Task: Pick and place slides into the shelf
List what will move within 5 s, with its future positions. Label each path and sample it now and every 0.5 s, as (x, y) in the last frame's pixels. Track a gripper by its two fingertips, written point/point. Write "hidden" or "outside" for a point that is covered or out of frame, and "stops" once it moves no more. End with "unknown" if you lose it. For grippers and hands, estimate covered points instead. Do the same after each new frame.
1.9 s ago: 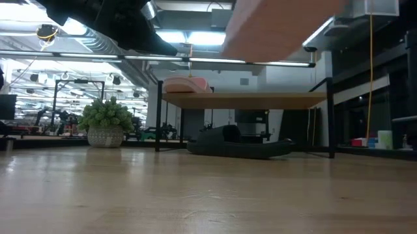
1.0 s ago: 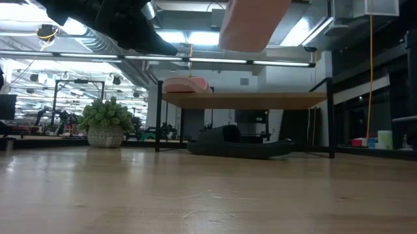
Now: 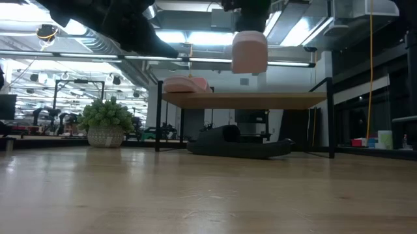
pink slide sandal: (250, 52) (236, 56) (235, 69) (232, 76) (229, 78) (226, 81) (225, 82) (223, 83) stops
robot's right gripper: (250, 45)/(250, 45) (239, 50)/(239, 50) (237, 61)/(238, 60) (234, 69)/(234, 68) (231, 70)/(232, 69) (229, 80)/(229, 79) (226, 78)/(226, 78) (226, 78)/(226, 78) (225, 79)/(225, 79) (222, 80)/(223, 79) (221, 81)/(224, 79)

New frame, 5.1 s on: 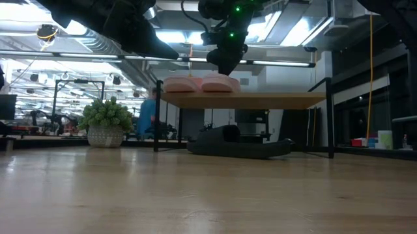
robot's left gripper: (178, 57)/(178, 57) (178, 57)/(178, 57) (178, 57)/(178, 57) (178, 55)/(178, 55) (175, 49)/(175, 49) (175, 43)/(175, 43) (176, 42)/(176, 42) (184, 26)/(184, 26) (240, 2)/(240, 2) (250, 24)/(250, 24) (239, 49)/(239, 49)
robot's right gripper: (221, 81)/(224, 78) (218, 66)/(223, 64) (221, 41)/(222, 41) (235, 24)/(235, 24) (230, 26)/(230, 26) (246, 44)/(246, 44) (290, 47)/(290, 47) (315, 44)/(315, 44) (348, 23)/(348, 23) (374, 42)/(373, 42) (367, 45)/(366, 45)

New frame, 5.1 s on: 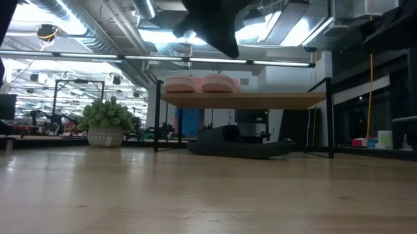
black slide sandal: (237, 144) (237, 144) (237, 144) (237, 144) (237, 144) (237, 144) (236, 144) (229, 144) stops
robot's left gripper: (236, 56)/(236, 56) (237, 96)/(237, 96) (237, 99)/(241, 100) (232, 101)/(242, 103) (228, 119)/(238, 122) (226, 124)/(236, 127) (212, 127)/(221, 131) (198, 130)/(202, 133) (216, 125)/(220, 128) (215, 126)/(218, 128) (218, 124)/(218, 124)
robot's right gripper: (367, 45)/(366, 46) (368, 51)/(367, 51) (368, 54)/(367, 54) stops

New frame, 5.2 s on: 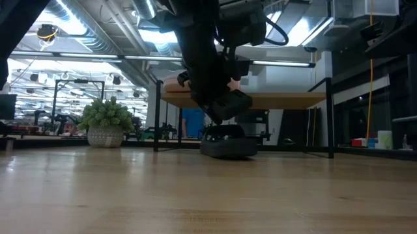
robot's left gripper: (218, 123)/(218, 123) (221, 119)/(223, 121) (218, 116)/(225, 123) (216, 119)/(223, 126) (216, 120)/(223, 126) (223, 124)/(223, 124) (226, 111)/(226, 111) (226, 113)/(226, 113) (222, 113)/(226, 118) (204, 130)/(210, 140) (214, 128)/(220, 138)
robot's right gripper: (369, 55)/(368, 55) (369, 55)/(368, 55) (370, 61)/(369, 61) (370, 61)/(369, 61) (370, 61)/(369, 61) (370, 61)/(369, 61) (370, 61)/(369, 61) (370, 61)/(369, 61) (371, 69)/(370, 69) stops

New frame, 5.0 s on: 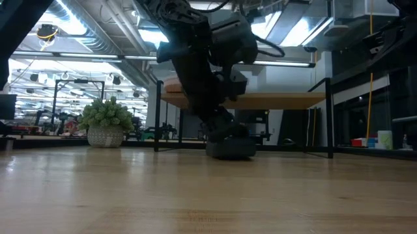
black slide sandal: (231, 142) (231, 142) (236, 140) (248, 135) (264, 109) (280, 68) (289, 35) (283, 30) (277, 41) (271, 55) (265, 67)
robot's left gripper: (214, 128)/(220, 138) (216, 126)/(222, 135) (224, 129)/(225, 130) (233, 127)/(233, 127) (254, 100)/(254, 100) (265, 65)/(265, 65) (275, 27)/(275, 27) (273, 18)/(273, 18) (259, 40)/(259, 40) (262, 55)/(262, 55) (253, 61)/(253, 61)

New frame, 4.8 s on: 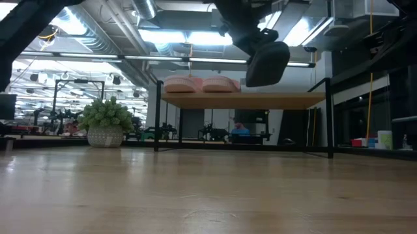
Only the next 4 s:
black slide sandal: (268, 64) (263, 77) (263, 79) (261, 80) (261, 80) (259, 81) (255, 83) stops
robot's left gripper: (258, 57)/(258, 57) (254, 70)/(254, 70) (254, 75)/(254, 75) (254, 75)/(254, 75) (254, 76)/(255, 76) (251, 77)/(254, 79) (250, 77)/(254, 80) (252, 75)/(256, 77) (249, 73)/(254, 76)

